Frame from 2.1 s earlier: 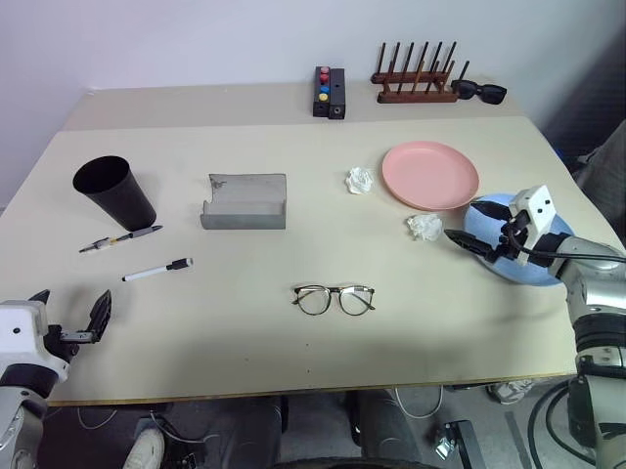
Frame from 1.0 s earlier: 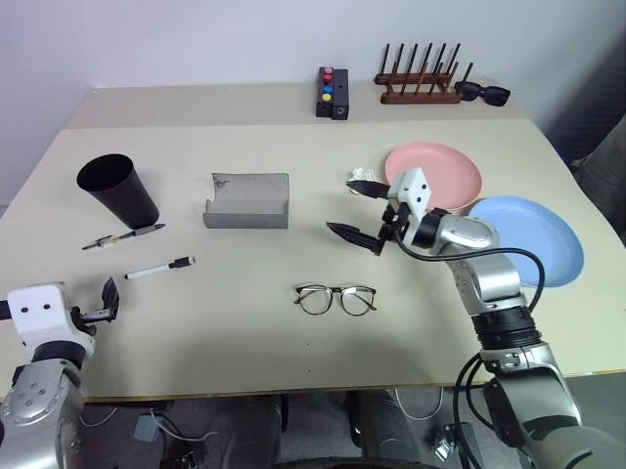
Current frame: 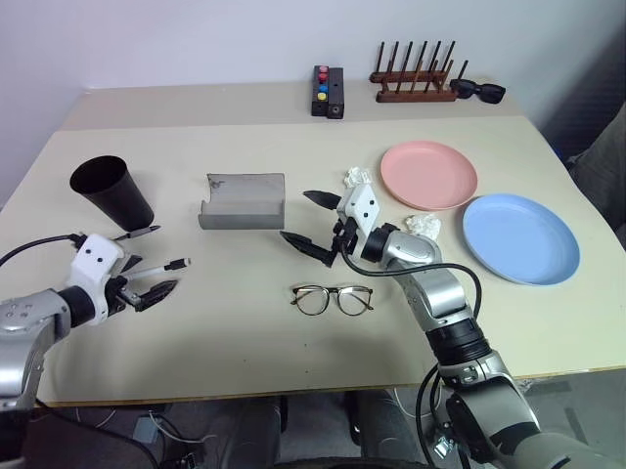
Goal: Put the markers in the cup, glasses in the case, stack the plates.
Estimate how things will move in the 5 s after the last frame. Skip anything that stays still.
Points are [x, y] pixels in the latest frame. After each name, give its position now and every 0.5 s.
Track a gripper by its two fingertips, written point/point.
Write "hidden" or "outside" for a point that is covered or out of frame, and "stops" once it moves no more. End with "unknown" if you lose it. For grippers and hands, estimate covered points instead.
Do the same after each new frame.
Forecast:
white marker with black cap: [158, 270] [155, 272] [133, 228] [101, 155] [85, 151] [69, 148] hidden hidden hidden hidden hidden
left gripper: [142, 258]/[178, 280] [166, 265]/[185, 283] [147, 213]/[154, 218] [101, 126]/[108, 130] [79, 124]/[86, 126] [57, 121]/[64, 123] [40, 135]/[63, 132] [0, 159]/[9, 156] [18, 242]/[75, 246] [61, 240]/[107, 249] [104, 238]/[139, 251]
right gripper: [279, 232]/[302, 192] [272, 261]/[288, 215] [265, 273]/[279, 226] [258, 255]/[277, 210] [249, 251]/[271, 206] [241, 247]/[264, 201] [241, 247]/[263, 201] stops

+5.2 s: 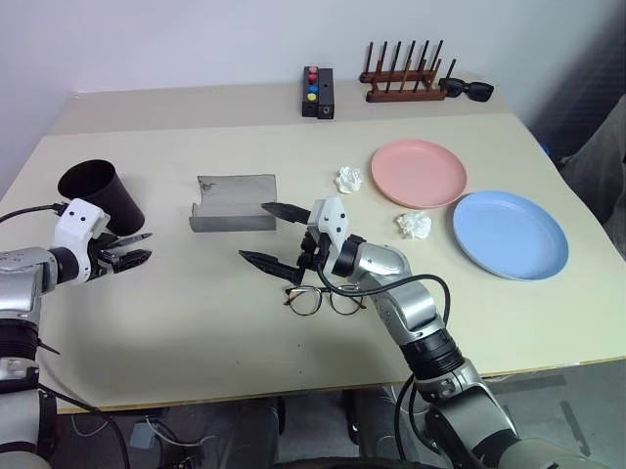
grey and clear pen: [111, 245] [120, 264] [133, 227] [75, 133] [46, 124] hidden hidden hidden hidden hidden hidden
grey glasses case: [239, 202] [239, 202] [239, 202] [239, 202] [239, 202] [239, 202] [239, 202] [239, 202] [239, 202] [230, 207] [267, 222]
left gripper: [121, 237]/[152, 252] [136, 250]/[147, 255] [144, 208]/[150, 211] [70, 110]/[77, 111] [33, 101]/[41, 102] [36, 125]/[61, 123] [28, 135]/[75, 131] [169, 129]/[211, 160] [204, 204]/[222, 238] [217, 230]/[226, 238] [256, 241]/[260, 258]
right gripper: [238, 251]/[260, 205] [238, 251]/[260, 205] [239, 252]/[261, 206] [237, 249]/[259, 202] [235, 243]/[259, 196] [236, 240]/[260, 194] [237, 240]/[260, 193] [237, 239]/[261, 193] [239, 235]/[264, 191] [283, 259]/[299, 213] [311, 273]/[326, 226]

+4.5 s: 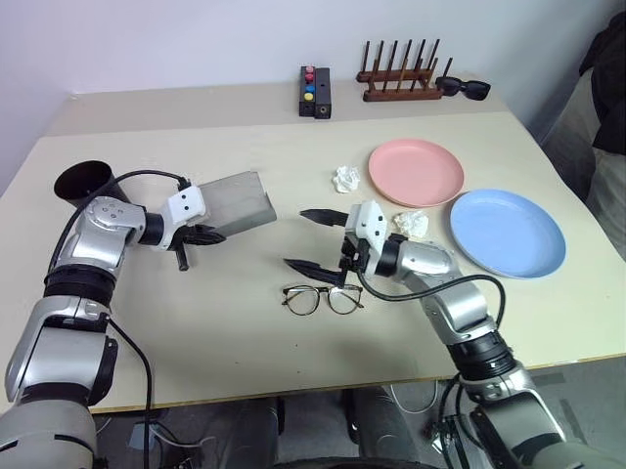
grey glasses case: [230, 207] [267, 222] [299, 234] [302, 234] [302, 234] [302, 234] [302, 234] [302, 234] [302, 234] [303, 238] [302, 240]
clear-lens eyeglasses: [329, 300] [329, 300] [329, 300] [329, 300] [329, 300] [335, 294] [315, 241] [302, 226] [299, 244] [300, 248] [300, 251]
left gripper: [217, 230]/[226, 238] [256, 241]/[260, 258] [291, 243]/[292, 269] [328, 249]/[322, 296] [333, 281]/[325, 314] [336, 290]/[333, 302] [314, 238]/[315, 248] [301, 223]/[303, 232] [298, 241]/[299, 250] [288, 214]/[290, 225] [275, 183]/[280, 191]
right gripper: [283, 259]/[299, 213] [311, 273]/[326, 226] [340, 283]/[354, 237] [364, 287]/[379, 242] [370, 293]/[390, 252] [368, 291]/[389, 249] [373, 285]/[395, 244] [372, 283]/[396, 243] [367, 284]/[390, 244] [362, 284]/[385, 244] [358, 283]/[380, 242]

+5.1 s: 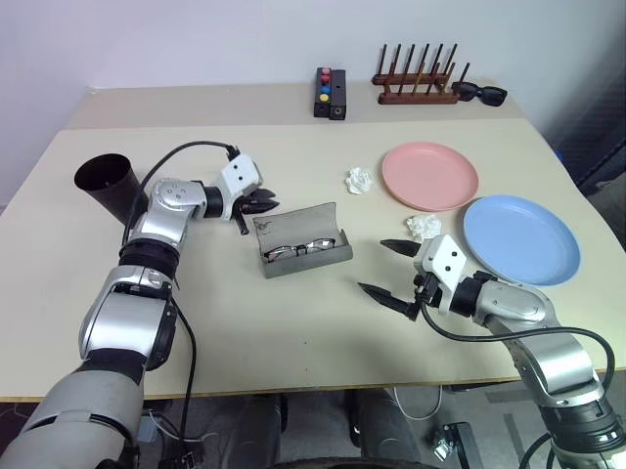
pink plate: [425, 175] [425, 175] [425, 175] [425, 175] [439, 167] [481, 149] [507, 204] [522, 237] stops
crumpled white paper ball: [355, 180] [355, 180] [355, 180] [355, 180] [355, 180] [355, 180] [355, 180] [357, 178] [369, 170] [380, 162] [420, 167]
left gripper: [276, 194]/[280, 203] [296, 232]/[296, 241] [306, 230]/[308, 239] [294, 232]/[298, 243] [287, 229]/[293, 238] [295, 226]/[301, 234] [303, 226]/[308, 234] [301, 222]/[306, 231] [290, 218]/[296, 227] [279, 214]/[287, 222] [276, 212]/[283, 220]
right gripper: [357, 282]/[379, 241] [355, 282]/[378, 240] [356, 254]/[379, 215] [389, 217]/[417, 190] [421, 194]/[428, 185] [455, 179]/[464, 169] [465, 216]/[483, 194] [441, 211]/[463, 184] [421, 192]/[437, 174] [401, 173]/[410, 163] [414, 168]/[419, 161]

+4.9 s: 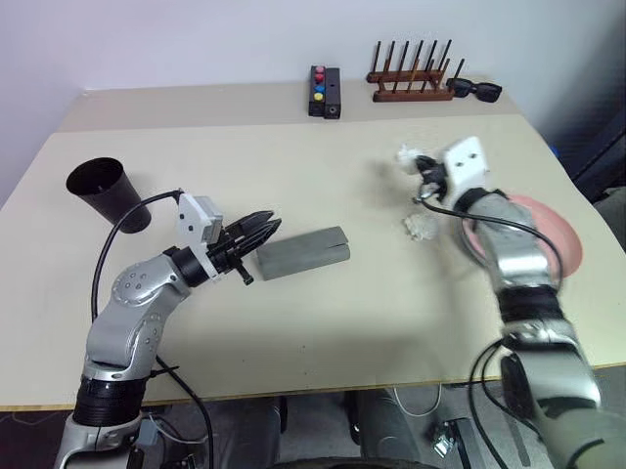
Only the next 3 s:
crumpled white paper ball: [410, 159] [460, 197] [510, 234] [551, 264] [551, 264] [551, 264] hidden
crumpled white paper ball: [421, 227] [423, 227] [425, 228] [428, 228] [521, 206] [488, 232] [488, 232]
left gripper: [275, 211]/[282, 220] [282, 214]/[289, 223] [290, 217]/[296, 226] [295, 220]/[302, 229] [295, 219]/[302, 228] [268, 219]/[275, 227] [152, 253]/[162, 258]
right gripper: [414, 163]/[419, 156] [415, 189]/[423, 182] [417, 215]/[427, 207] [423, 234]/[431, 227] [516, 213]/[525, 204] [487, 209]/[529, 191] [441, 234]/[469, 210]

